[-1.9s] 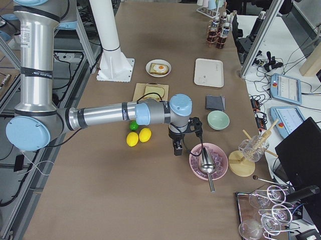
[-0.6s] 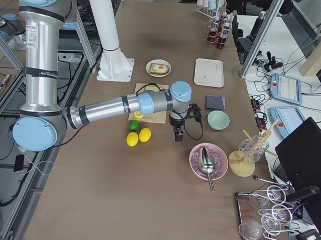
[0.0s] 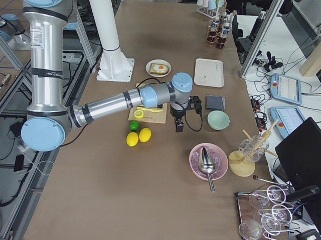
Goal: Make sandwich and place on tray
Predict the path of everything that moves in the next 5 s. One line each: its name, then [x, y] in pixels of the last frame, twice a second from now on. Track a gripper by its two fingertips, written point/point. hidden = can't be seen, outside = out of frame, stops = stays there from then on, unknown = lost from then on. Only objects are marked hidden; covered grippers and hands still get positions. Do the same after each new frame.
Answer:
plain bread slice: hidden hidden hidden [154, 92] [154, 92] [154, 92] [154, 92] [154, 92] [154, 90] [154, 82] [155, 76]
robot's right gripper: [174, 115]/[177, 129] [175, 103]/[176, 116] [169, 94]/[168, 106] [162, 86]/[159, 97] [156, 86]/[153, 96] [154, 90]/[152, 99] [154, 92]/[152, 100] [153, 96]/[153, 98] [153, 95]/[153, 95] [154, 86]/[154, 87] [157, 73]/[157, 74]

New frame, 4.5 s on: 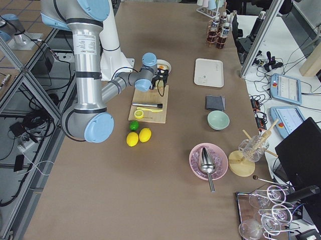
plain bread slice: [154, 82] [155, 76] [157, 70] [158, 67] stops
robot's left gripper: outside outside outside outside outside outside outside outside [177, 1]/[177, 4] [172, 18]/[173, 20] [165, 37]/[165, 40]
robot's right gripper: [154, 87]/[154, 88] [157, 74]/[157, 74] [155, 65]/[154, 66] [155, 64]/[155, 65] [157, 66]/[157, 66] [157, 67]/[157, 68] [157, 65]/[157, 69] [161, 63]/[159, 73] [166, 68]/[164, 78] [169, 78]/[167, 89] [171, 95]/[171, 107]

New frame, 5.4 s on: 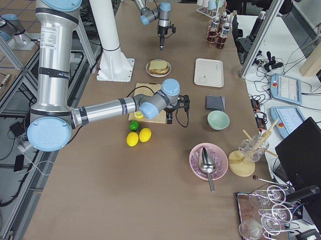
plain bread slice: [159, 65] [159, 65] [159, 65] [159, 65] [159, 65] [159, 65] [167, 62] [175, 60] [187, 61] [198, 63] [207, 65]
round white plate: [159, 68] [159, 68] [159, 68] [159, 68] [159, 68] [159, 68] [167, 66] [175, 63] [186, 65] [197, 66] [207, 67]
bread slice with fried egg: [159, 69] [159, 69] [159, 69] [159, 69] [159, 69] [159, 69] [167, 66] [176, 64] [187, 65] [198, 67] [207, 68]
robot's left gripper: [161, 47]/[161, 49] [161, 54]/[161, 56] [160, 57]/[160, 59] [159, 60]/[159, 61] [159, 61]/[159, 61] [159, 60]/[159, 60] [163, 57]/[163, 57] [174, 55]/[174, 55] [188, 54]/[188, 54] [200, 55]/[200, 55] [205, 58]/[205, 58]
robot's right gripper: [169, 107]/[169, 121] [165, 113]/[166, 127] [165, 114]/[165, 128] [164, 115]/[164, 129] [164, 115]/[164, 129] [164, 113]/[164, 127] [164, 112]/[164, 126] [164, 111]/[165, 125] [164, 110]/[165, 124] [164, 109]/[165, 123] [164, 107]/[165, 121]

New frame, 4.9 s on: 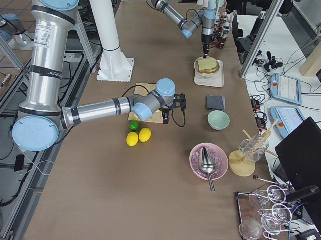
robot's left gripper: [205, 58]/[205, 58] [206, 58]/[206, 58] [207, 59]/[207, 59] [206, 59]/[207, 59] [205, 55]/[206, 58] [197, 44]/[198, 48] [190, 23]/[189, 27] [186, 4]/[183, 9] outside outside outside
robot's right gripper: [164, 107]/[165, 121] [164, 106]/[165, 121] [164, 107]/[165, 121] [164, 106]/[164, 120] [163, 106]/[164, 120] [164, 110]/[165, 124] [166, 117]/[166, 131] [169, 127]/[170, 142] [168, 137]/[171, 152] [167, 140]/[170, 156] [168, 142]/[171, 158]

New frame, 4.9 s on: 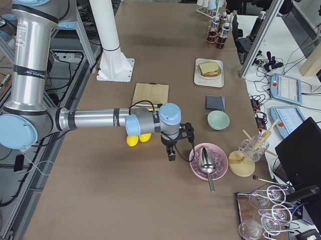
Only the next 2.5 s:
robot's right gripper: [168, 142]/[171, 158] [168, 145]/[170, 162] [167, 148]/[169, 165] stops

